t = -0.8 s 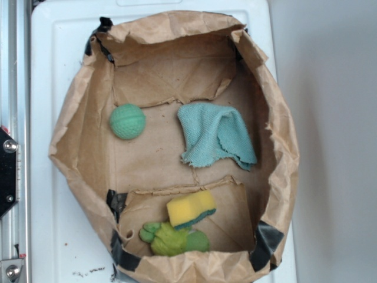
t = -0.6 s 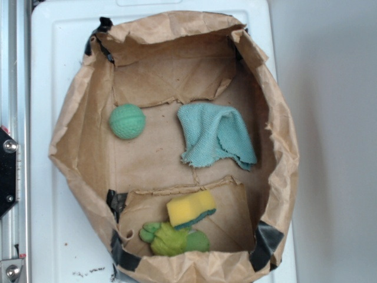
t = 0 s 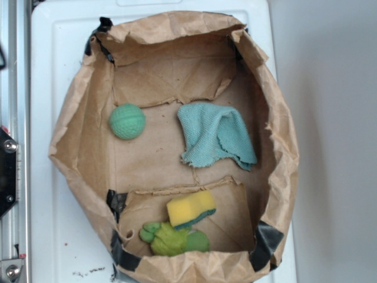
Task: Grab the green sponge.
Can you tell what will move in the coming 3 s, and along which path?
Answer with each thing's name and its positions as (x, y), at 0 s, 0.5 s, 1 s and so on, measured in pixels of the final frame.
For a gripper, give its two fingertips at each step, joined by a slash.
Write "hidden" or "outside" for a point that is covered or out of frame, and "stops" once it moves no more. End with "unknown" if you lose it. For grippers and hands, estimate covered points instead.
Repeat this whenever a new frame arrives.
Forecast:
black robot gripper: outside outside (144, 102)/(144, 172) (181, 137)/(178, 205) (197, 180)/(190, 242) (201, 191)/(195, 232) (200, 200)/(194, 233)

